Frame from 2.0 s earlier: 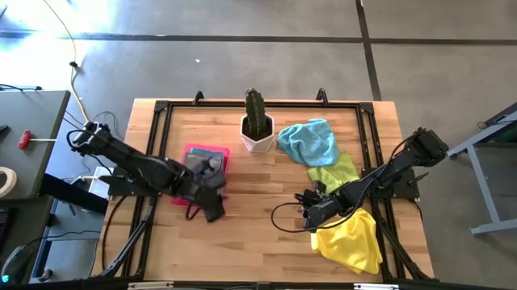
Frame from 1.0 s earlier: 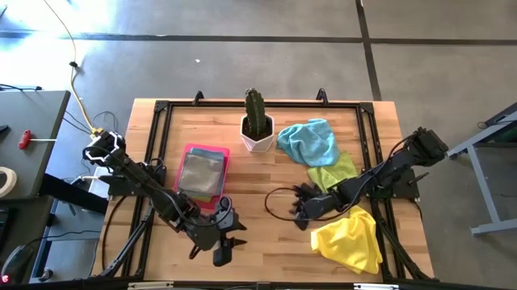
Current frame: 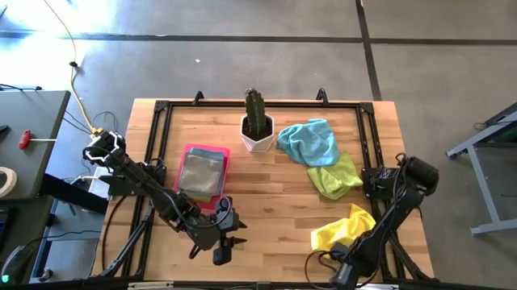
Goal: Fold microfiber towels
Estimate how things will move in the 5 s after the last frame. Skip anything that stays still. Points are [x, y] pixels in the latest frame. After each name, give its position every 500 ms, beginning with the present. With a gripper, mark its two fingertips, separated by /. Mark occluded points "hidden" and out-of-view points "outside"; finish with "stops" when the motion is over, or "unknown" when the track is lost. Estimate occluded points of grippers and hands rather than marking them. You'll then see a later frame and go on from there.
yellow microfiber towel: [349, 240] [349, 240] [347, 238] [341, 233] [326, 226] [322, 230] [322, 230] [322, 230] [322, 230] [321, 230] [316, 231]
robot's left gripper: [248, 228]/[248, 240] [248, 228]/[248, 240] [248, 227]/[248, 239] [249, 224]/[250, 236] [249, 224]/[249, 236] [249, 224]/[249, 236] [249, 224]/[249, 236] [249, 224]/[249, 236] [249, 224]/[249, 236] [254, 223]/[252, 236] [281, 234]/[279, 246]
robot's right gripper: [350, 280]/[355, 274] [355, 267]/[361, 261] [353, 267]/[358, 260] [338, 259]/[342, 252] [319, 248]/[321, 245] [321, 265]/[324, 256] [337, 269]/[338, 259] [342, 276]/[337, 265] [342, 273]/[340, 268] [342, 265]/[342, 265] [333, 254]/[333, 254]

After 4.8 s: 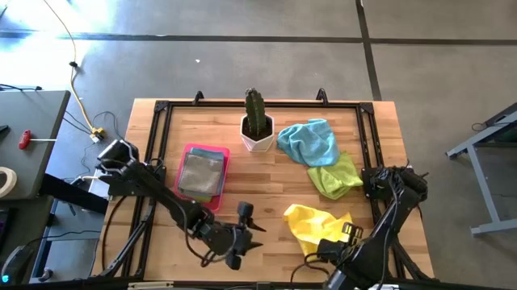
yellow microfiber towel: [319, 230] [311, 231] [311, 232] [312, 234] [315, 237] [314, 236] [289, 223] [275, 209] [279, 191] [282, 188] [277, 209]
robot's left gripper: [266, 230]/[264, 242] [296, 235]/[294, 247] [309, 231]/[307, 242] [301, 228]/[298, 239] [294, 215]/[293, 225] [285, 213]/[285, 213] [255, 202]/[255, 202] [235, 180]/[235, 180] [235, 168]/[235, 168] [244, 144]/[244, 144] [245, 209]/[245, 209]
robot's right gripper: [339, 254]/[339, 254] [327, 248]/[327, 248] [324, 241]/[324, 241] [331, 236]/[331, 236] [337, 230]/[337, 230] [336, 228]/[336, 228] [327, 224]/[327, 224] [317, 209]/[317, 209] [324, 197]/[324, 197] [339, 162]/[339, 162] [332, 209]/[332, 209]

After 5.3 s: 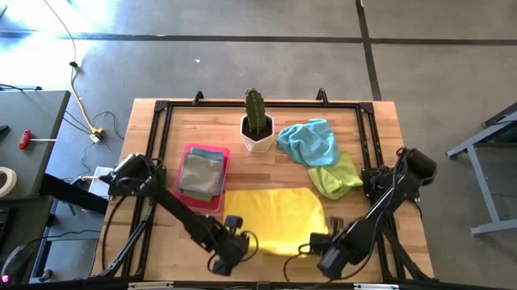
yellow microfiber towel: [275, 221] [273, 227] [272, 220] [270, 214] [270, 211] [270, 211] [269, 210] [269, 210] [269, 211] [269, 212] [269, 215]
robot's left gripper: [240, 248]/[240, 248] [233, 257]/[233, 257] [236, 220]/[236, 220] [236, 206]/[236, 206] [234, 200]/[234, 200] [234, 200]/[234, 200] [238, 194]/[238, 194] [235, 196]/[236, 205] [238, 195]/[238, 206] [241, 204]/[241, 215] [239, 222]/[240, 234]
robot's right gripper: [324, 248]/[324, 248] [321, 244]/[321, 244] [318, 215]/[318, 215] [315, 201]/[315, 201] [316, 200]/[316, 200] [318, 204]/[320, 196] [303, 220]/[306, 213] [306, 218]/[309, 211] [318, 216]/[322, 210] [324, 227]/[331, 221] [317, 237]/[325, 232]

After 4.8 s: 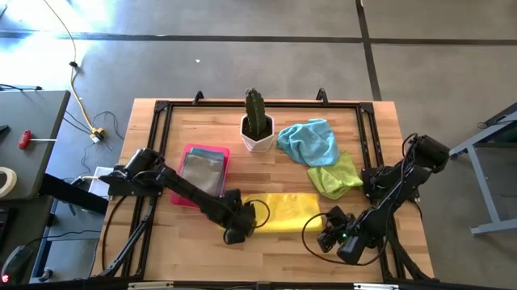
yellow microfiber towel: [269, 213] [269, 218] [269, 223] [268, 226] [268, 228] [279, 227] [290, 227] [287, 231] [284, 232] stops
robot's left gripper: [239, 212]/[240, 223] [242, 227]/[242, 238] [244, 219]/[244, 230] [239, 221]/[239, 232] [242, 224]/[242, 236] [238, 222]/[238, 234] [232, 226]/[232, 238] [230, 231]/[228, 243] [226, 237]/[224, 249] [226, 237]/[224, 249] [232, 236]/[230, 248]
robot's right gripper: [318, 236]/[326, 230] [317, 238]/[324, 233] [314, 228]/[320, 222] [311, 222]/[318, 218] [308, 218]/[311, 216] [315, 220]/[315, 220] [341, 212]/[341, 212] [299, 230]/[299, 230] [275, 238]/[275, 238] [269, 241]/[270, 239] [273, 252]/[275, 240]

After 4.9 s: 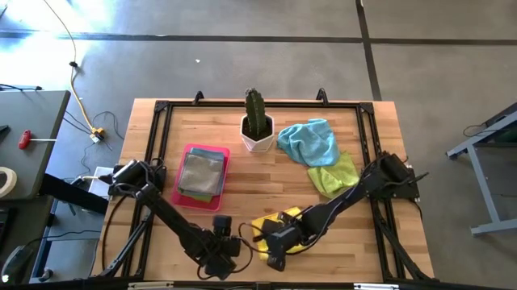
yellow microfiber towel: [279, 233] [279, 233] [279, 233] [279, 233] [280, 234] [280, 234] [280, 233] [280, 233] [280, 233] [277, 218] [278, 218]
robot's left gripper: [229, 237]/[227, 249] [257, 234]/[257, 247] [275, 235]/[274, 247] [248, 215]/[250, 227] [236, 226]/[241, 236] [236, 220]/[240, 228] [260, 229]/[261, 238] [257, 239]/[257, 249] [254, 243]/[254, 253] [256, 240]/[257, 250] [259, 232]/[260, 242]
robot's right gripper: [267, 253]/[269, 243] [303, 227]/[306, 217] [294, 240]/[296, 230] [293, 241]/[296, 232] [288, 235]/[289, 224] [292, 223]/[294, 214] [299, 249]/[302, 243] [302, 229]/[306, 222] [303, 253]/[306, 246] [299, 223]/[301, 214] [312, 209]/[313, 199]

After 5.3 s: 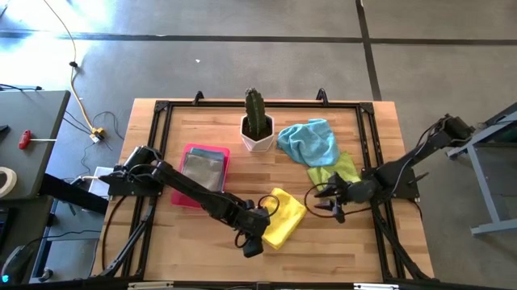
yellow microfiber towel: [278, 218] [278, 218] [278, 218] [278, 218] [278, 218] [279, 219] [281, 222] [277, 220] [259, 210] [233, 182] [207, 167]
pink tray with folded towels: [200, 176] [200, 176] [200, 176] [200, 176] [200, 176] [200, 176] [200, 176] [200, 176] [200, 176] [196, 172] [190, 164]
robot's left gripper: [260, 230]/[261, 240] [261, 226]/[264, 236] [266, 218]/[269, 228] [260, 214]/[264, 225] [262, 204]/[269, 216] [265, 208]/[272, 219] [270, 210]/[275, 219] [273, 216]/[274, 217] [255, 203]/[255, 203] [228, 176]/[228, 176] [198, 163]/[198, 163]

